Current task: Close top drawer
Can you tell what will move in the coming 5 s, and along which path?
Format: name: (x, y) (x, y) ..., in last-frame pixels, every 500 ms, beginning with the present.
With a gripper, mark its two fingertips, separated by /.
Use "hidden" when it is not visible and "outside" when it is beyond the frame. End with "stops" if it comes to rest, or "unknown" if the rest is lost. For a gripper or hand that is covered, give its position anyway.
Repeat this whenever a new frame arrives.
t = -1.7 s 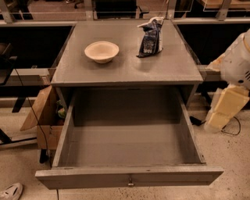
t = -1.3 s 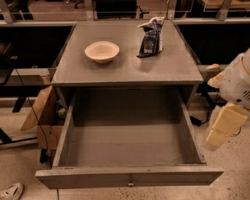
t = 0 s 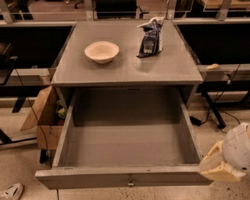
grey wooden drawer: (129, 137) (129, 137) (129, 137) (129, 137) (129, 137) (129, 137) (129, 136) (129, 134) (129, 131) (129, 126) (128, 124)
robot gripper with yellow fingers: (199, 167)/(200, 172) (192, 176)/(192, 181) (187, 180)/(187, 186) (181, 186)/(182, 192) (174, 186)/(175, 191) (167, 182)/(168, 187) (162, 180)/(164, 184) (157, 173)/(158, 184) (154, 164)/(155, 193) (157, 153)/(159, 198) (162, 150)/(162, 191)

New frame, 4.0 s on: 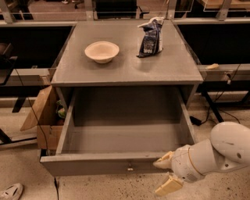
grey wooden drawer: (129, 131) (129, 126) (128, 124) (128, 124) (128, 124) (128, 123) (129, 122) (129, 121) (128, 118) (128, 115) (128, 114)
robot gripper with yellow fingers: (154, 164)/(155, 193) (157, 153)/(159, 198) (162, 150)/(162, 191) (167, 151)/(165, 177) (170, 155)/(170, 159) (167, 152)/(167, 155) (162, 150)/(163, 153) (157, 146)/(155, 152) (157, 137)/(150, 168) (160, 132)/(149, 170) (157, 130)/(145, 164)

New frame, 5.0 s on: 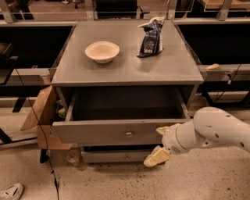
grey wooden drawer: (128, 114) (128, 114) (128, 114) (128, 113) (128, 113) (127, 112) (127, 110) (127, 107) stops
robot gripper with yellow fingers: (157, 130)/(145, 164) (144, 133)/(140, 145) (141, 133)/(139, 137) (143, 132)/(141, 136) (146, 131)/(145, 135) (153, 129)/(147, 141) (159, 123)/(148, 147) (163, 117)/(149, 150) (161, 118)/(151, 142) (157, 122)/(153, 131) (155, 120)/(153, 124)

